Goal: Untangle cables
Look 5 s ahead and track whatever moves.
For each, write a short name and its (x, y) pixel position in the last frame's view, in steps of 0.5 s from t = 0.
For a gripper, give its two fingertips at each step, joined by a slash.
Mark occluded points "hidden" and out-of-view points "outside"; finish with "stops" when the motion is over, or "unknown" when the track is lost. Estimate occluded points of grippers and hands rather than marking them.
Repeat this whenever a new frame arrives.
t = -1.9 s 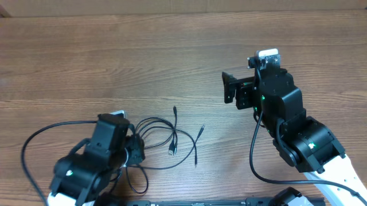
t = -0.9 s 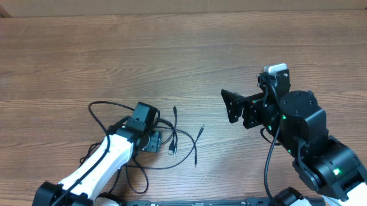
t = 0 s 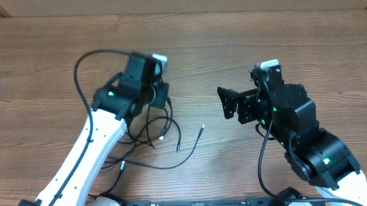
black cable with large USB-A plug: (151, 114) (149, 92) (144, 87) (142, 87) (142, 87) (156, 77) (177, 61) (199, 46) (209, 43) (200, 56) (192, 70)
thin black cable with small plugs: (154, 148) (153, 141) (153, 141) (153, 140) (153, 140) (153, 139) (167, 128) (190, 112) (204, 102) stops
black cable with silver plugs: (131, 150) (126, 140) (125, 139) (125, 139) (125, 139) (128, 137) (166, 115) (226, 82) (262, 62) stops
robot's left gripper: (159, 86)/(159, 86) (148, 41)/(148, 42) (139, 21)/(139, 21) (142, 28)/(142, 28) (146, 28)/(146, 29) (146, 28)/(146, 28) (144, 30)/(144, 30) (137, 34)/(138, 34) (134, 34)/(134, 34) (145, 39)/(145, 39) (142, 39)/(143, 39)
robot's right gripper: (220, 89)/(253, 80) (204, 101)/(231, 85) (175, 113)/(190, 89) (148, 127)/(153, 97) (131, 128)/(133, 102) (150, 105)/(150, 105) (212, 45)/(212, 45) (282, 15)/(282, 15) (290, 8)/(290, 8) (214, 29)/(215, 28) (201, 67)/(202, 66)

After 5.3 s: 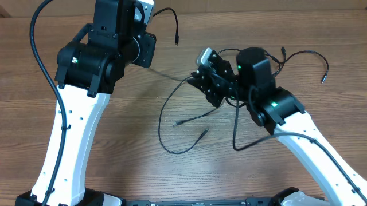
black cable with large USB-A plug: (187, 78) (188, 71) (193, 70) (195, 74) (201, 78) (239, 71) (313, 74) (351, 127) (360, 125) (360, 121) (360, 121)
robot's left gripper: (142, 39)/(142, 39) (154, 46)/(154, 46) (170, 51)/(171, 51) (179, 52)/(179, 52) (181, 53)/(181, 53) (179, 58)/(181, 57) (175, 63)/(178, 62) (173, 72)/(175, 71) (171, 79)/(173, 79) (161, 72)/(169, 72) (156, 80)/(163, 79)
robot's right gripper: (188, 80)/(190, 76) (180, 98)/(191, 70) (177, 91)/(187, 66) (176, 81)/(179, 72) (191, 67)/(191, 67) (253, 31)/(253, 31) outside outside outside (345, 43)/outside (278, 53)/(301, 62)

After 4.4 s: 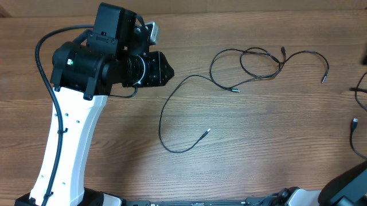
thin black cable with small plugs: (206, 101) (206, 101) (206, 101) (195, 100) (183, 106) (179, 106) (179, 110) (178, 114) (176, 116) (177, 114) (171, 120)
black cable with silver plugs: (264, 65) (264, 65) (264, 65) (242, 71) (204, 80) (197, 79) (196, 87) (195, 94) (190, 98) (193, 93) (182, 102)
robot's left gripper: (163, 74)/(173, 73) (157, 77)/(164, 77) (157, 79)/(164, 79) (160, 80)/(167, 79) (159, 80)/(167, 81) (154, 86)/(160, 87) (155, 90)/(159, 90) (160, 88)/(167, 90) (165, 88)/(171, 90) (168, 81)/(176, 84) (168, 82)/(177, 86)
robot's right gripper: outside (285, 49)/(309, 58) (266, 70)/(273, 74) (245, 72)/(245, 72) (208, 62)/(208, 62) (198, 56)/(198, 56) (201, 53)/(201, 53) (197, 71)/(197, 71) (193, 72)/(193, 72) (193, 69)/(193, 69) (182, 78)/(182, 78)

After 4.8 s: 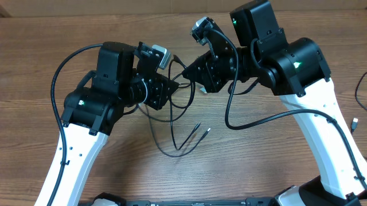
thin black cable with small plugs: (172, 118) (169, 121) (169, 122) (169, 121) (169, 120) (170, 118) (173, 115) (175, 113) stops
black cable with silver plugs: (183, 100) (181, 105) (184, 108) (186, 104) (186, 101) (186, 97) (188, 92) (191, 88) (192, 87) (185, 91) (186, 89)
robot's left gripper: (168, 81)/(177, 85) (168, 84)/(176, 88) (168, 87)/(173, 89) (166, 86)/(173, 89) (170, 87)/(178, 88) (171, 88)/(178, 89) (175, 93)/(175, 93) (173, 94)/(173, 94) (166, 92)/(177, 93) (172, 92)/(175, 92) (174, 92)/(174, 92)
robot's right gripper: (185, 75)/(185, 75) (179, 80)/(179, 80) (176, 78)/(176, 78) (174, 70)/(174, 70) (175, 66)/(175, 66) (176, 62)/(176, 62) (184, 52)/(184, 52) (203, 43)/(203, 43) (187, 54)/(187, 54) (181, 59)/(181, 59) (188, 57)/(188, 57)

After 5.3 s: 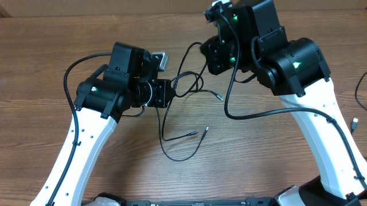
thin black cable with small plugs: (178, 112) (180, 108) (182, 104) (182, 104) (181, 111) (181, 115) (181, 114) (181, 113) (179, 117) (174, 125) (169, 130)
black cable with silver plugs: (187, 88) (194, 84) (202, 80) (202, 86) (192, 101) (189, 106) (187, 107) (189, 104) (190, 115) (188, 135) (187, 156)
robot's left gripper: (174, 93)/(174, 93) (171, 97)/(171, 97) (155, 94)/(167, 95) (153, 93)/(168, 96) (155, 90)/(168, 100) (170, 101)/(171, 101) (170, 100)/(172, 103) (172, 102)/(172, 102) (172, 102)/(172, 102) (163, 102)/(163, 102) (155, 109)/(155, 109)
robot's right gripper: (207, 48)/(207, 48) (260, 29)/(260, 29) (254, 31)/(254, 31) (206, 59)/(206, 59) (195, 76)/(195, 76) (190, 80)/(190, 80) (189, 81)/(189, 81) (193, 78)/(193, 78) (215, 59)/(215, 59) (225, 53)/(225, 53) (217, 56)/(220, 55)

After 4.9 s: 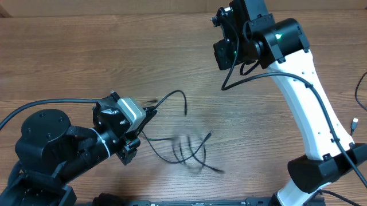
thin black cable with small plugs: (170, 130) (165, 126) (156, 119) (150, 113) (143, 109) (140, 108) (144, 105) (146, 103) (151, 103) (153, 119) (153, 119)
black cable with silver plugs: (187, 150) (186, 164) (180, 158) stops
robot's left gripper: (155, 110)/(155, 110) (149, 101)/(149, 101) (123, 77)/(123, 77) (120, 45)/(120, 45) (94, 35)/(94, 35) (96, 33)/(96, 33) (97, 26)/(97, 26) (100, 21)/(100, 21) (105, 22)/(105, 22) (110, 25)/(110, 25) (123, 69)/(125, 67)
robot's right gripper: (219, 55)/(219, 55) (201, 70)/(229, 59) (190, 79)/(212, 66) (159, 74)/(168, 54) (129, 83)/(133, 58) (121, 89)/(123, 62) (120, 88)/(119, 69) (119, 79)/(119, 79) (141, 57)/(141, 57) (156, 48)/(162, 38) (167, 69)/(183, 55)

